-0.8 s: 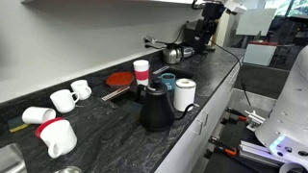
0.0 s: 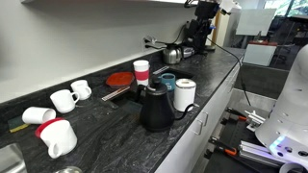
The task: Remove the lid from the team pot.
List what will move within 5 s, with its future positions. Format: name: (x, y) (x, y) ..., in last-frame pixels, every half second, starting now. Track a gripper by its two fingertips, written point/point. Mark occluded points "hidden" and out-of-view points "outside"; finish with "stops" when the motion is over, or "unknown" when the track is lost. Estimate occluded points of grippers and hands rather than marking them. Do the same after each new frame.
black two-finger gripper: (187, 49)/(195, 50) (181, 50)/(190, 50) (174, 51)/(185, 51) (168, 52)/(180, 52) (163, 55)/(174, 55) (160, 63)/(170, 61) (154, 81)/(160, 73) (154, 84)/(159, 76) (154, 85)/(158, 78) (155, 83)/(157, 80) (153, 82)/(154, 78)

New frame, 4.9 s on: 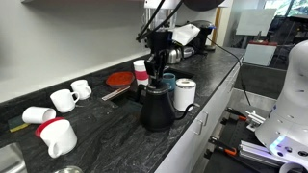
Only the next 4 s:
black kettle lid with knob: (156, 86) (147, 81) (138, 84) (134, 102) (136, 126) (141, 136) (145, 144) (143, 144) (141, 145)
black two-finger gripper: (155, 83)/(157, 80) (146, 78)/(148, 75) (137, 81)/(139, 77) (133, 99)/(135, 95) (135, 123)/(137, 119) (141, 133)/(142, 129) (145, 142)/(146, 138) (142, 144)/(144, 137) (139, 146)/(142, 136)

